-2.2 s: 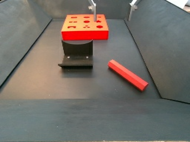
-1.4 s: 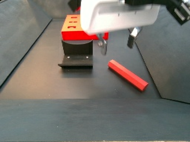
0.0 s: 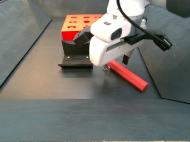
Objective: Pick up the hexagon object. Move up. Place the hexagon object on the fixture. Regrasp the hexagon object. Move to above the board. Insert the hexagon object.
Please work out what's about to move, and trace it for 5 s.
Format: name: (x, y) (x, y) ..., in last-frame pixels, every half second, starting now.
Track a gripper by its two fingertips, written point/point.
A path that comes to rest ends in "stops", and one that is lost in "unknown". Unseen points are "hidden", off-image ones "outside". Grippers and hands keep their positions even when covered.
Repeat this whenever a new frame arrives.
red hexagonal bar: (128, 75) (128, 75) (127, 76) (128, 75) (130, 70) (131, 65) (132, 60) (135, 52) (139, 39) (132, 21) (111, 3)
gripper: (108, 74)/(124, 64) (109, 77)/(124, 67) (113, 74)/(120, 69) (113, 74)/(120, 69) (115, 74)/(121, 69) (116, 66)/(122, 61) (116, 59)/(123, 54) (117, 51)/(125, 46) (120, 39)/(128, 35) (114, 20)/(123, 17) (98, 1)/(109, 1)

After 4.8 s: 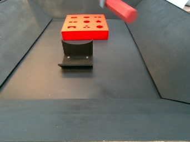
red hexagonal bar: (118, 7) (102, 5) (91, 12) (84, 16) (81, 17) (79, 23) (78, 36) (78, 44) stops
gripper: (102, 4)/(112, 3) outside (84, 10)/(95, 10) (77, 10)/(88, 9) (73, 8)/(84, 8) (73, 9)/(84, 9) (74, 26)/(84, 26) (68, 34)/(89, 35) (65, 21)/(88, 21) (62, 3)/(86, 3) outside

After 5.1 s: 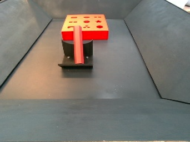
red hexagonal bar: (78, 45) (78, 45) (78, 45) (78, 45) (78, 45) (78, 45) (78, 45) (78, 45) (77, 45) (72, 34) (66, 18)
gripper: outside outside outside outside outside outside (63, 2)/outside (64, 21)/(87, 19) (66, 35)/(87, 35) (69, 29)/(79, 29) (62, 5)/(74, 8)

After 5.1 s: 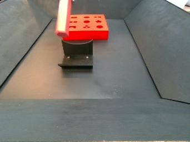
red hexagonal bar: (64, 14) hidden hidden hidden hidden hidden hidden hidden (96, 2) (100, 8) (102, 10)
gripper: outside/(73, 3) outside outside outside outside outside outside outside outside outside/(104, 0) (99, 0)/(106, 2)

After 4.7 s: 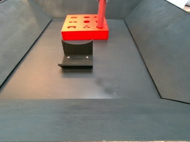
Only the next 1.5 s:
red hexagonal bar: (102, 10) (102, 10) (101, 13) (100, 18)
gripper: (98, 0)/(106, 2) (98, 1)/(106, 2) (98, 5)/(105, 7) (97, 11)/(104, 13)

